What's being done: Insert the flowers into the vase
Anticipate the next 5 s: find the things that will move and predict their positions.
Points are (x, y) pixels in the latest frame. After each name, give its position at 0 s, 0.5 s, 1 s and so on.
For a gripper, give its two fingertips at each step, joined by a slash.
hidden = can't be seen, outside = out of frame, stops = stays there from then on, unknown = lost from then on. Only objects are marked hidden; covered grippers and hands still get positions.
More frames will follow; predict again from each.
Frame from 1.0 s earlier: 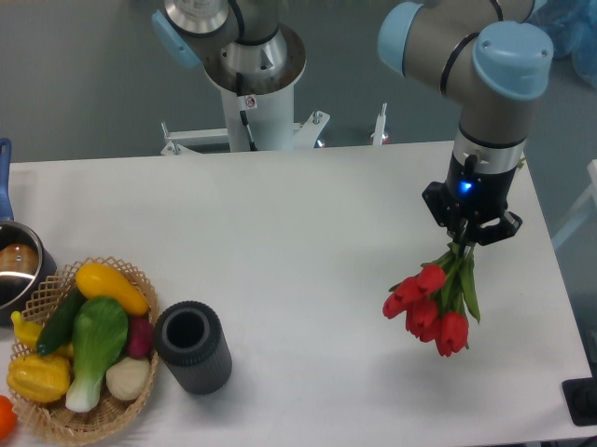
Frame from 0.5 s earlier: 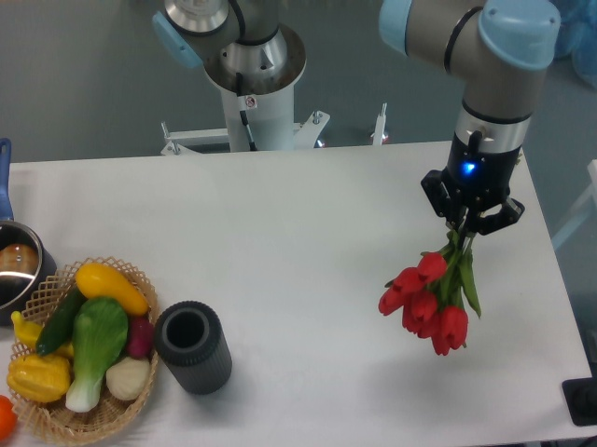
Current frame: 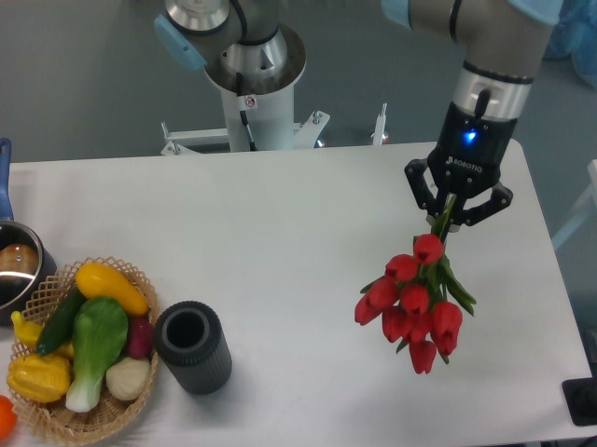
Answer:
red tulip bouquet: (417, 291) (415, 284) (388, 272) (362, 261) (339, 247) (300, 247) (272, 240) (248, 247) (230, 259) (212, 271) (216, 293)
gripper: (432, 242)/(432, 242) (427, 238)/(427, 238) (398, 234)/(398, 234) (371, 234)/(371, 234) (345, 224)/(345, 224) (310, 229)/(310, 229) (291, 219)/(291, 219) (259, 231)/(259, 231) (240, 238)/(240, 238) (221, 240)/(221, 240) (224, 266)/(224, 266)

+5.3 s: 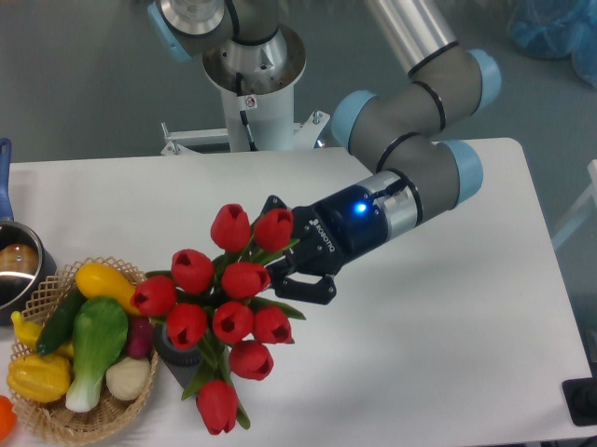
red tulip bouquet: (220, 309) (209, 330) (197, 350) (193, 363) (191, 361) (184, 354) (179, 342) (176, 330) (178, 328) (181, 326) (183, 324)
gripper: (233, 286)/(233, 286) (219, 306)/(219, 306) (209, 321)/(209, 321) (203, 338)/(203, 338) (202, 338)/(202, 338) (197, 331)/(195, 326) (211, 344)/(194, 313) (247, 345)/(214, 292) (305, 311)/(261, 262) (384, 261)/(331, 227) (443, 244)/(390, 217)

